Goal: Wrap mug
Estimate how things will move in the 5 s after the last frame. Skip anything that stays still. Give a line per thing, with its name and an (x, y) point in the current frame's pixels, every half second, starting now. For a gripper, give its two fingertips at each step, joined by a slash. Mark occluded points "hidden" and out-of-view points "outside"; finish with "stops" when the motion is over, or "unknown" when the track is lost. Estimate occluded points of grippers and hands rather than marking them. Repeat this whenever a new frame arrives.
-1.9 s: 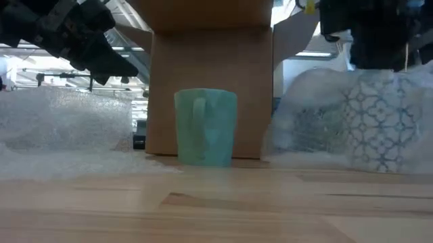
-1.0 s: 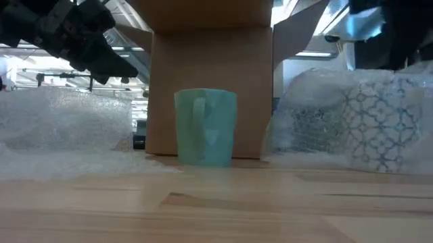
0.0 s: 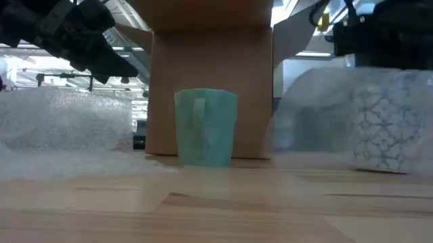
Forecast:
blue and white patterned mug: (388, 123) (376, 124) (376, 124) (376, 124) (377, 124) (378, 124) (378, 124) (378, 124) (379, 124) (383, 123) (398, 120)
bubble wrap sheet: (357, 121) (354, 124) (354, 124) (360, 124) (364, 124) (365, 124) stops
right gripper: (381, 105)/(392, 105) (375, 92)/(386, 92) (335, 76)/(343, 74) (358, 89)/(367, 88) (370, 90)/(379, 90) (402, 78)/(410, 78) (408, 73)/(419, 72) (378, 83)/(392, 81) (368, 94)/(378, 94) (375, 96)/(385, 96) (392, 76)/(408, 76)

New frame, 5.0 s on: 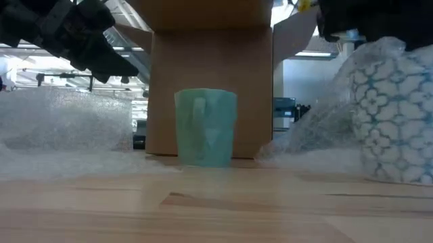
bubble wrap sheet: (367, 122) (367, 122) (367, 122) (367, 122) (367, 121) (356, 119) (346, 105) (342, 100) (344, 103) (346, 108) (347, 110)
left gripper: (138, 72)/(135, 74) (138, 72)/(135, 74) (138, 72)/(134, 74) (137, 72)/(134, 74) (137, 72)/(134, 74) (137, 72)/(134, 74) (140, 63)/(137, 66) (148, 27)/(144, 31) (219, 21)/(214, 25) (296, 24)/(291, 28) (343, 26)/(337, 31)
right gripper: (392, 76)/(408, 76) (365, 54)/(375, 49) (361, 96)/(388, 94) (360, 129)/(397, 129) (361, 133)/(387, 133) (354, 96)/(364, 96) (371, 36)/(380, 35) (399, 49)/(408, 48) (404, 65)/(413, 64) (403, 74)/(413, 74) (403, 74)/(413, 74)

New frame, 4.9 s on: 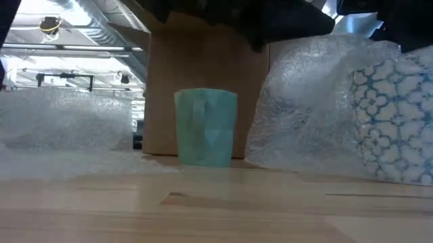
bubble wrap sheet: (346, 109) (350, 114) (359, 118) (357, 116) (351, 114) (352, 112) (356, 111) (356, 111) (355, 113) stops
left gripper: (334, 24)/(329, 29) (371, 37)/(366, 41) (387, 47)/(381, 51) (386, 47)/(380, 51) (381, 44)/(374, 48) (377, 45)/(370, 49) (373, 48)/(367, 52) stops
right gripper: (403, 74)/(413, 74) (402, 69)/(412, 68) (394, 42)/(407, 40) (390, 33)/(400, 29) (394, 59)/(407, 57) (387, 47)/(399, 44) (375, 18)/(386, 14) outside outside outside (395, 66)/(407, 64)

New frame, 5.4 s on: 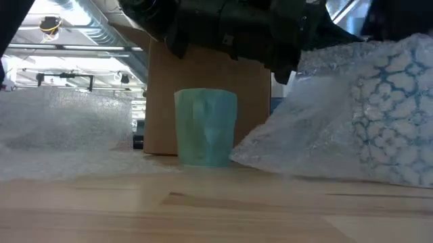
right gripper: (386, 64)/(399, 63) (423, 39)/(432, 37) (399, 76)/(411, 74) (411, 59)/(423, 57) (418, 44)/(430, 41) (403, 32)/(419, 29) (400, 76)/(411, 75) (414, 46)/(426, 45) (405, 69)/(417, 67) (416, 50)/(424, 48) (418, 48)/(426, 47)

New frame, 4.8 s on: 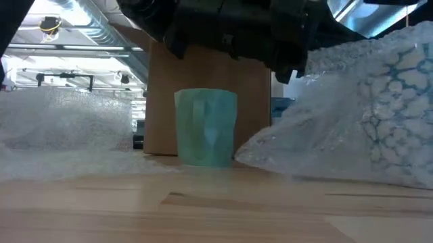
blue and white patterned mug: (404, 115) (405, 115) (405, 115) (405, 115) (406, 115) (407, 115) (409, 114) (409, 104) (419, 93) (396, 84) (391, 117)
bubble wrap sheet: (359, 113) (361, 115) (361, 115) (361, 115) (360, 114) (359, 114) (359, 112) (368, 121) (372, 115) (371, 97) (352, 112)
left gripper: (378, 46)/(372, 50) (381, 46)/(375, 50) (381, 46)/(375, 50) (381, 46)/(375, 50) (379, 46)/(373, 50) (379, 46)/(373, 50) (378, 44)/(372, 48) (373, 65)/(367, 70) (372, 49)/(365, 53) (324, 59)/(319, 62) (322, 73)/(317, 78)
right gripper: (426, 31)/(432, 29) (405, 74)/(416, 73) (404, 74)/(416, 72) (403, 73)/(415, 72) (381, 55)/(427, 52) (384, 67)/(430, 61) (396, 69)/(424, 61) (403, 69)/(420, 62) (415, 63)/(429, 57) (403, 35)/(415, 31) (390, 76)/(404, 73)

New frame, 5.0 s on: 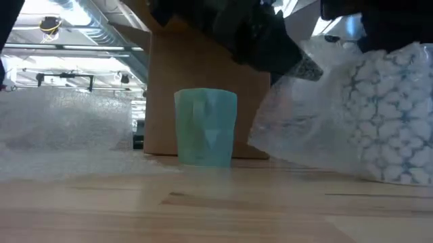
blue and white patterned mug: (391, 117) (391, 117) (391, 117) (375, 117) (361, 115) (355, 114) (352, 113) (351, 113) (357, 112) (369, 109) (380, 107)
bubble wrap sheet: (352, 112) (352, 112) (352, 112) (340, 109) (327, 106) (325, 108) (324, 109) (323, 109) (333, 106) (349, 101) (366, 96)
left gripper: (322, 73)/(317, 78) (322, 73)/(317, 78) (322, 73)/(317, 78) (349, 47)/(318, 76) (377, 41)/(323, 72) (369, 59)/(322, 75) (361, 68)/(321, 78) (359, 68)/(321, 78) (362, 60)/(327, 71) (368, 49)/(336, 60) (373, 37)/(345, 48)
right gripper: (390, 76)/(404, 73) (401, 63)/(417, 59) (411, 50)/(430, 45) outside (426, 44)/(432, 39) (419, 55)/(432, 51) (408, 63)/(427, 59) (394, 66)/(419, 63) (392, 64)/(416, 60) (397, 57)/(417, 54) (403, 51)/(418, 47)

